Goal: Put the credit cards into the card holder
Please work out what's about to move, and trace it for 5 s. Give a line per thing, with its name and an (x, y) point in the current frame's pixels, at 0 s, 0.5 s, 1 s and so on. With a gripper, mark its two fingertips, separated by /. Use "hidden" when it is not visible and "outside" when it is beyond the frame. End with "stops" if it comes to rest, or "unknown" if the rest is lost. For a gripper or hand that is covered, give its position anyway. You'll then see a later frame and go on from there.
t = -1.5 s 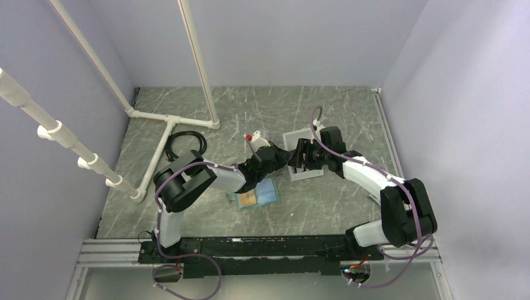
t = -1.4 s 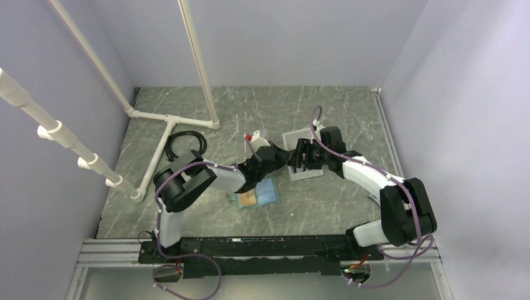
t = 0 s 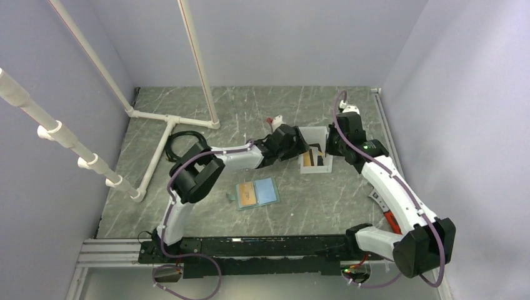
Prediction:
silver card with black stripe: (326, 147) (298, 145) (270, 143) (256, 150) (255, 166) (253, 183) (252, 193) (251, 194) (250, 194) (252, 193) (254, 192)
robot's left gripper: (293, 153)/(308, 146) (260, 150)/(270, 149) (247, 159)/(253, 158) (254, 151)/(255, 151) (245, 174)/(245, 174) (249, 191)/(249, 191) stops
robot's right gripper: (329, 146)/(329, 146) (278, 151)/(278, 151) (262, 143)/(262, 143) (260, 149)/(260, 149) (263, 166)/(265, 166) (266, 183)/(266, 183) stops

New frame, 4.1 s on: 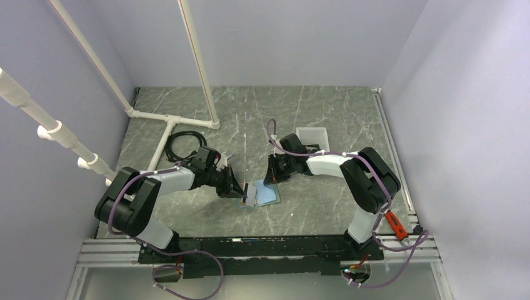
silver card with black stripe: (250, 195) (253, 193) (255, 193) (256, 193) (258, 193) (258, 192) (260, 192) (261, 194) stops
robot's left gripper: (246, 196)/(246, 196) (249, 194)/(249, 194) (250, 195)/(250, 195) (253, 196)/(253, 196) (254, 195)/(254, 195) (255, 194)/(255, 194) (256, 195)/(256, 195) (258, 199)/(261, 195) (252, 197)/(260, 191) (257, 197)/(267, 193) (249, 198)/(264, 195)
robot's right gripper: (264, 184)/(264, 184) (264, 184)/(264, 184) (265, 183)/(265, 183) (272, 188)/(274, 188) (272, 189)/(272, 189) (271, 189)/(272, 189) (271, 189)/(271, 189) (271, 190)/(271, 190) (270, 190)/(270, 190) (270, 190)/(270, 190) (272, 193)/(276, 193)

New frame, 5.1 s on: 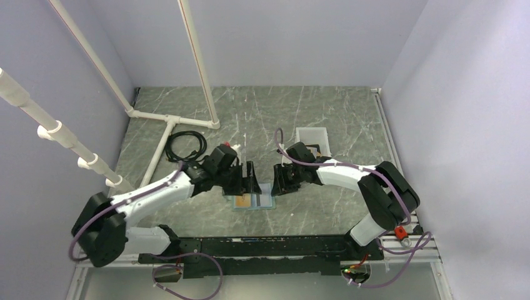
robot's left gripper: (243, 193)/(260, 191) (215, 197)/(235, 195) (220, 201)/(233, 199) (231, 201)/(237, 200) (222, 202)/(237, 198) (218, 200)/(230, 196) (223, 194)/(233, 192) (227, 190)/(232, 189) (229, 190)/(229, 190) (232, 188)/(235, 188) (231, 189)/(234, 189)
robot's right gripper: (272, 194)/(277, 193) (269, 195)/(277, 194) (265, 193)/(276, 193) (255, 191)/(263, 193) (239, 191)/(246, 192) (243, 199)/(244, 199) stops

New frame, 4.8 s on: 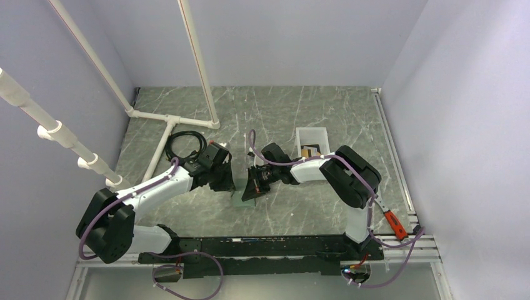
robot's left gripper: (232, 189)/(234, 188) (230, 190)/(233, 189) (230, 190)/(232, 189) (230, 190)/(231, 190) (232, 190)/(232, 190) (239, 190)/(239, 190) (240, 191)/(240, 191) (242, 190)/(242, 190) stops

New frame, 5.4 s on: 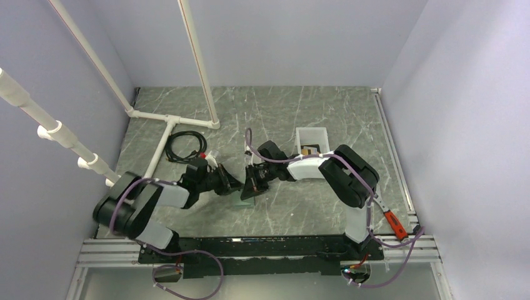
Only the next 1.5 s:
green folding card holder: (243, 193) (241, 193) (222, 198) (217, 200)
robot's left gripper: (242, 186)/(243, 185) (226, 165)/(236, 161) (209, 152)/(225, 152) (200, 143)/(217, 148)
robot's right gripper: (242, 198)/(242, 198) (241, 190)/(253, 187) (221, 185)/(228, 184) (218, 157)/(235, 153)

